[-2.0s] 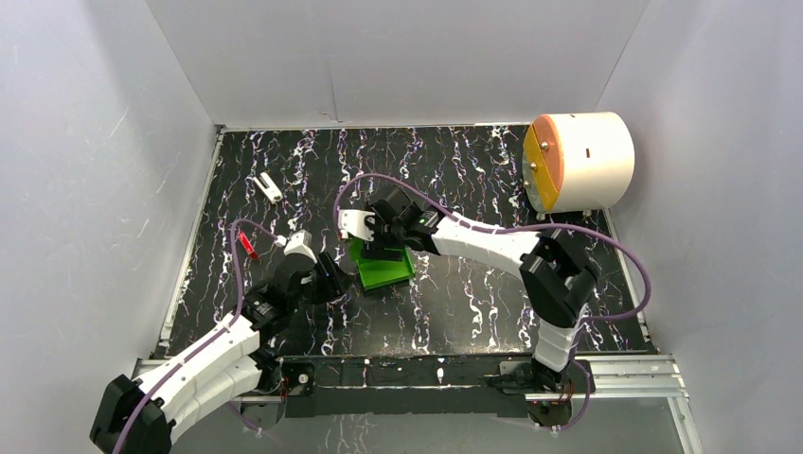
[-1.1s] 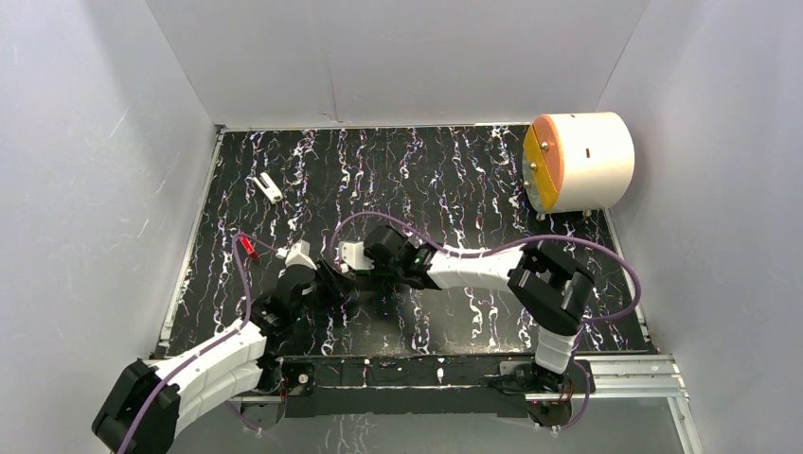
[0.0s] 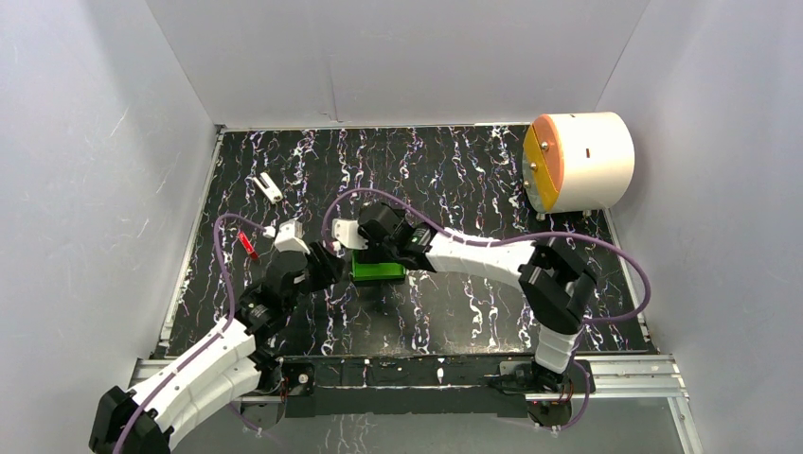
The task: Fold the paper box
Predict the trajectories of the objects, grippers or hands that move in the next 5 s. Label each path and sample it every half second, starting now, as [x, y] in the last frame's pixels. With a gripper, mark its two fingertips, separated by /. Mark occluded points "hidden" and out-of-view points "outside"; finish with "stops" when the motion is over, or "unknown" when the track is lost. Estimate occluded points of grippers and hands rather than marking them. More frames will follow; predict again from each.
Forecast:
green paper box: [379, 262] [378, 259] [378, 255] [379, 251] [380, 247] [380, 243] [368, 228] [365, 222] [372, 234] [383, 247] [381, 248]
robot's left gripper: [327, 264]/[342, 260] [321, 238]/[341, 235] [342, 238]/[354, 239] [353, 239]/[357, 240] [356, 234]/[359, 234] [357, 231]/[359, 230] [357, 241]/[359, 241] [355, 257]/[359, 256] [330, 230]/[341, 228] [333, 226]/[347, 228] [336, 225]/[351, 230]
robot's right gripper: [385, 244]/[388, 216] [399, 237]/[412, 213] [403, 243]/[410, 232] [406, 241]/[407, 240] [404, 234]/[405, 234] [404, 230]/[405, 229] [401, 234]/[402, 234] [394, 246]/[394, 246] [406, 228]/[406, 228] [406, 235]/[407, 231] [408, 237]/[415, 219]

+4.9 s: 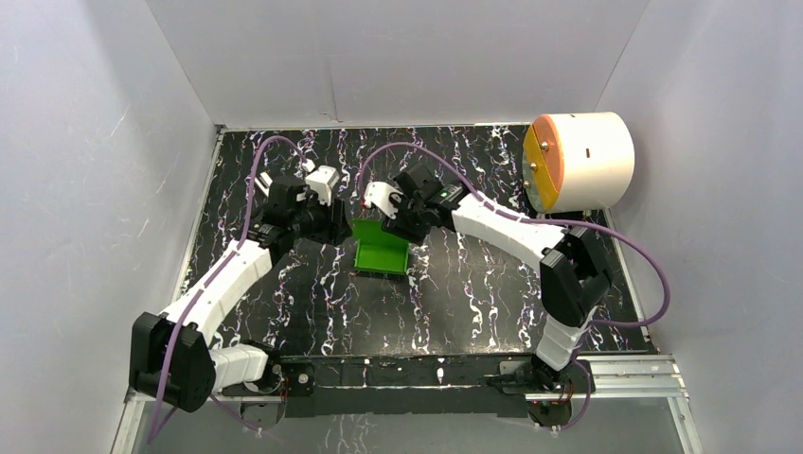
robot's left gripper: [335, 226]/[351, 231] [343, 228]/[357, 232] [349, 229]/[356, 231] [355, 233]/[358, 234] [357, 229]/[361, 229] [352, 227]/[356, 229] [355, 228]/[357, 229] [353, 229]/[355, 229] [358, 235]/[360, 235] [361, 240]/[363, 240] [369, 269]/[371, 269]
robot's right gripper: [407, 238]/[413, 220] [413, 247]/[420, 235] [411, 237]/[412, 234] [412, 236]/[412, 236] [410, 239]/[410, 239] [407, 238]/[407, 238] [407, 235]/[407, 235] [401, 231]/[401, 231] [403, 227]/[403, 227] [405, 231]/[405, 231] [394, 241]/[394, 241]

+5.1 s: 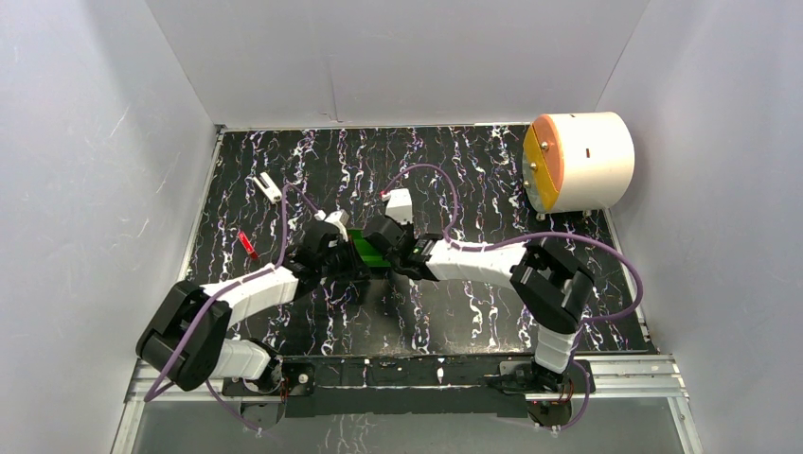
robot's left gripper: [369, 270]/[370, 270] [350, 261]/[361, 259] [321, 241]/[341, 235] [334, 238]/[346, 232] [339, 256]/[347, 252] [342, 266]/[351, 261] [342, 268]/[351, 263] [342, 267]/[351, 262] [342, 268]/[351, 263] [342, 265]/[352, 260] [340, 246]/[353, 241]
robot's right gripper: [394, 242]/[394, 242] [395, 244]/[395, 244] [395, 244]/[395, 244] [395, 245]/[395, 245] [397, 255]/[398, 255] [395, 269]/[414, 264] [393, 288]/[421, 271] [392, 247]/[414, 238] [388, 253]/[402, 248] [393, 258]/[404, 254] [388, 231]/[403, 223]

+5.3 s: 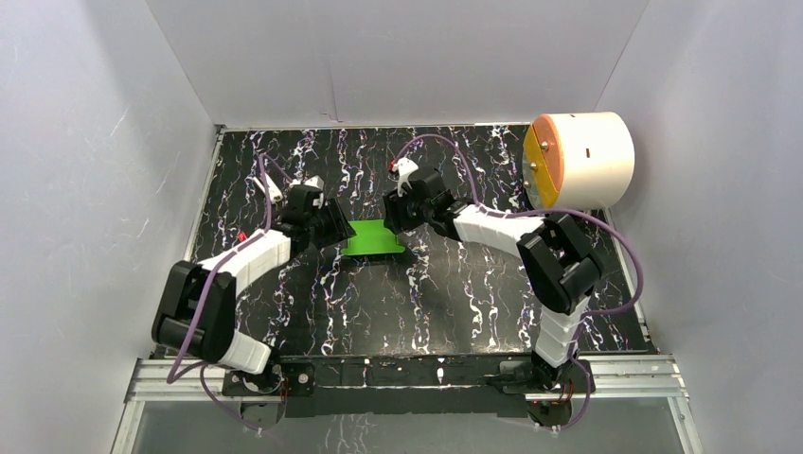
green paper box: [373, 240] [375, 243] [377, 256] [378, 262] [378, 262] [378, 262] hidden hidden [379, 236] stops
robot's left gripper: [340, 238]/[353, 233] [351, 244]/[359, 241] [355, 259]/[363, 256] [355, 260]/[363, 257] [355, 260]/[363, 258] [355, 260]/[362, 257] [355, 256]/[362, 254] [356, 256]/[362, 254] [350, 252]/[361, 248] [345, 230]/[363, 226] [351, 218]/[370, 218]
robot's right gripper: [385, 224]/[399, 217] [390, 242]/[402, 236] [395, 264]/[411, 252] [375, 264]/[385, 239] [373, 270]/[380, 245] [371, 268]/[378, 244] [372, 261]/[378, 241] [372, 261]/[377, 243] [379, 260]/[385, 245] [390, 255]/[404, 231] [396, 258]/[412, 230]

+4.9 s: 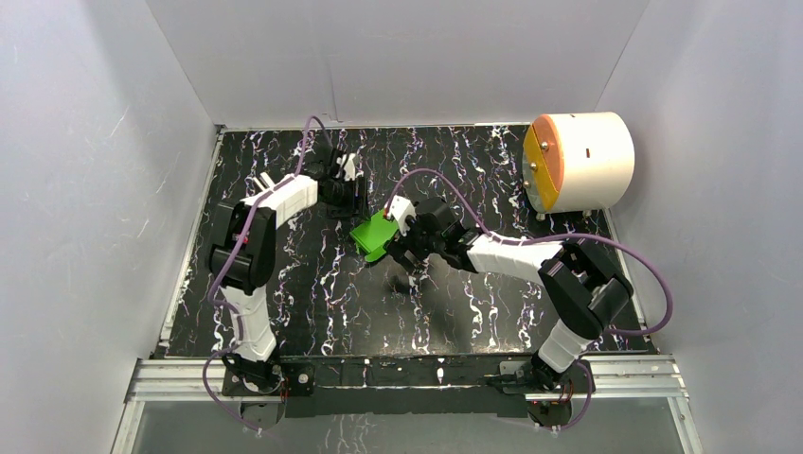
green paper box: [376, 236] [379, 237] [382, 236] [383, 236] [384, 237] [393, 236] [398, 236] [398, 235] [402, 218] [415, 229] [413, 247]
robot's left gripper: [351, 220]/[370, 219] [359, 219]/[374, 220] [366, 222]/[378, 223] [371, 227]/[382, 228] [372, 231]/[383, 230] [377, 241]/[386, 238] [377, 241]/[386, 238] [379, 243]/[387, 239] [370, 247]/[382, 240] [354, 247]/[371, 240] [352, 256]/[370, 249]
robot's right gripper: [395, 257]/[413, 231] [397, 258]/[405, 226] [396, 255]/[397, 225] [391, 247]/[392, 228] [393, 234]/[409, 210] [398, 240]/[422, 242] [403, 237]/[420, 245] [400, 237]/[406, 242] [407, 223]/[414, 225] [415, 230]/[424, 229] [408, 251]/[420, 248]

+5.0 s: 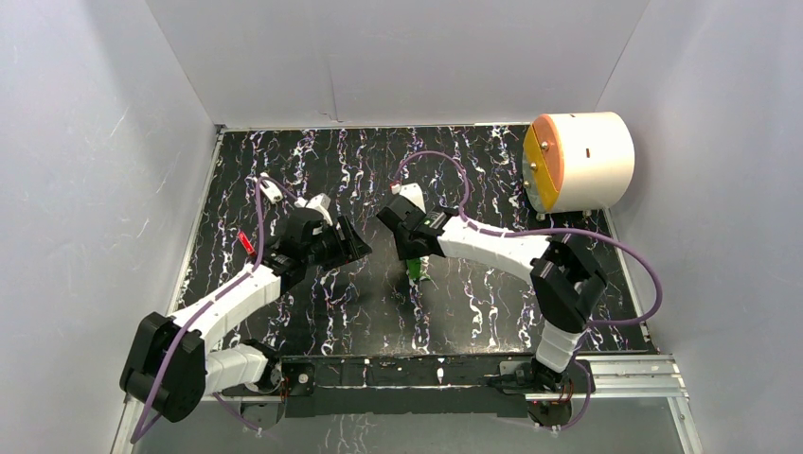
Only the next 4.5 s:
green paper box: [413, 248] [412, 249] [412, 250] [406, 253] [396, 263] [391, 270] stops
robot's left gripper: [352, 256]/[371, 249] [360, 247]/[380, 238] [384, 232]/[408, 225] [395, 237]/[413, 237] [396, 248]/[404, 253] [395, 256]/[403, 272] [364, 231]/[384, 248] [339, 259]/[362, 268] [341, 266]/[360, 273] [343, 269]/[361, 275]
robot's right gripper: [407, 251]/[420, 248] [402, 239]/[428, 236] [437, 222]/[472, 224] [445, 227]/[480, 230] [443, 227]/[477, 226] [441, 244]/[473, 236] [424, 248]/[449, 228] [413, 258]/[427, 237] [413, 255]/[420, 242] [414, 251]/[417, 245]

